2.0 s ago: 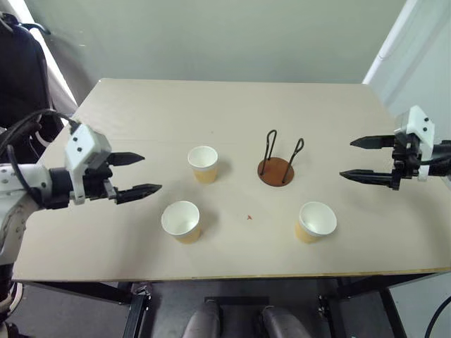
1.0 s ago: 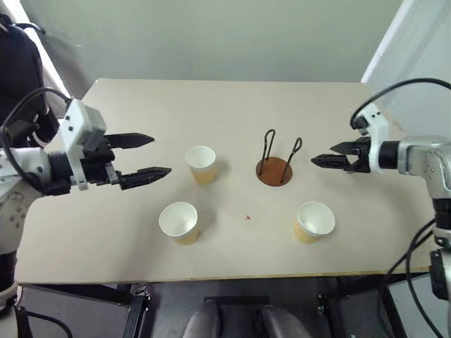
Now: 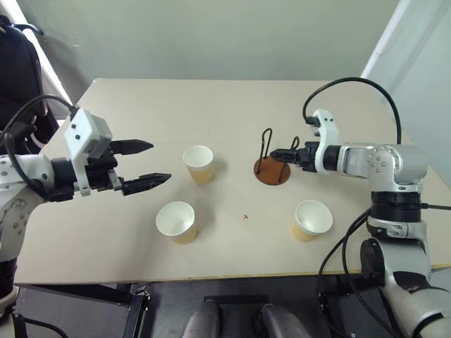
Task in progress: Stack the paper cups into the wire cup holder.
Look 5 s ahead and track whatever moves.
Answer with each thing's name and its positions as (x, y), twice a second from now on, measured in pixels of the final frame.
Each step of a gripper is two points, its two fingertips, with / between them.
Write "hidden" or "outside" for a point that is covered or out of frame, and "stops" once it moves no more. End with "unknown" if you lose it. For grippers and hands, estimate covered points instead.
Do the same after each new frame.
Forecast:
wire cup holder with wooden base: (275, 160) (270, 161) (257, 181) (242, 206) (244, 209) (247, 210) stops
tan and white paper cup: (311, 220) (311, 220) (311, 220) (311, 220) (311, 220) (311, 220) (311, 220) (311, 220) (299, 205) (282, 184) (267, 166)
left gripper: (154, 146)/(171, 175) (153, 146)/(171, 175) (154, 147)/(171, 177) (156, 148)/(173, 179) (157, 148)/(173, 178) (158, 145)/(174, 176) (174, 165)/(177, 204) (185, 175)/(185, 216) (184, 178)/(184, 219) (180, 179)/(182, 220) (176, 180)/(180, 221)
right gripper: (273, 152)/(269, 154) (281, 151)/(278, 153) (270, 168)/(267, 171) (257, 189)/(254, 193) (261, 187)/(256, 201) (267, 182)/(259, 210) (320, 187)/(320, 223) (313, 215)/(316, 252) (302, 205)/(301, 235) (290, 185)/(284, 207) (279, 168)/(269, 184)

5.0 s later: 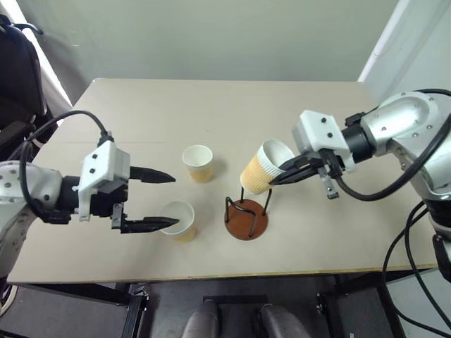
wire cup holder with wooden base: (247, 210) (247, 210) (251, 210) (247, 210) (247, 210) (252, 210) (254, 212) (257, 211) (257, 211) (260, 210) (261, 210)
tan and white paper cup: (266, 166) (254, 195) (249, 206) (246, 206) (246, 206) (251, 206) (253, 208) (256, 208) (256, 208) (260, 208) (264, 206)
tan and white paper cup: (177, 222) (177, 222) (181, 221) (178, 222) (178, 220) (199, 127) (242, 156) (254, 173) (259, 197) (262, 203) (266, 201)
tan and white paper cup: (198, 164) (198, 164) (203, 163) (199, 164) (199, 164) (204, 163) (207, 164) (209, 163) (210, 163) stops
left gripper: (176, 180)/(180, 221) (176, 181)/(181, 221) (181, 201)/(178, 242) (182, 227)/(176, 250) (178, 225)/(183, 234) (187, 130)/(204, 148) (234, 157)/(242, 175) (248, 176)/(252, 192) (265, 173)/(244, 202) (221, 156)/(211, 185) (216, 162)/(215, 180)
right gripper: (278, 168)/(268, 184) (262, 180)/(268, 196) (304, 164)/(309, 203) (329, 161)/(329, 201) (342, 160)/(347, 208) (345, 150)/(349, 206) (346, 153)/(345, 209) (347, 155)/(343, 211) (349, 156)/(342, 212) (343, 158)/(337, 212) (341, 158)/(335, 211)

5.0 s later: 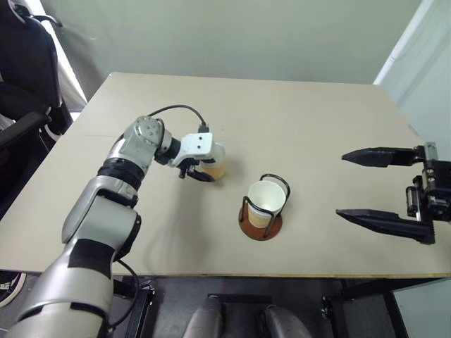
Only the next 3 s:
tan and white paper cup: (213, 161) (227, 133) (263, 168) (261, 179) (267, 196) (267, 196) (260, 195)
left gripper: (216, 162)/(215, 180) (221, 133)/(230, 146) (254, 170)/(259, 186) (255, 177)/(253, 193) (278, 149)/(255, 185) (188, 154)/(188, 184) (162, 170)/(174, 197)
right gripper: (341, 158)/(335, 211) (345, 158)/(339, 211) (342, 156)/(335, 209) (348, 156)/(340, 210) (338, 158)/(330, 208) (357, 179)/(354, 218) (357, 164)/(354, 196)

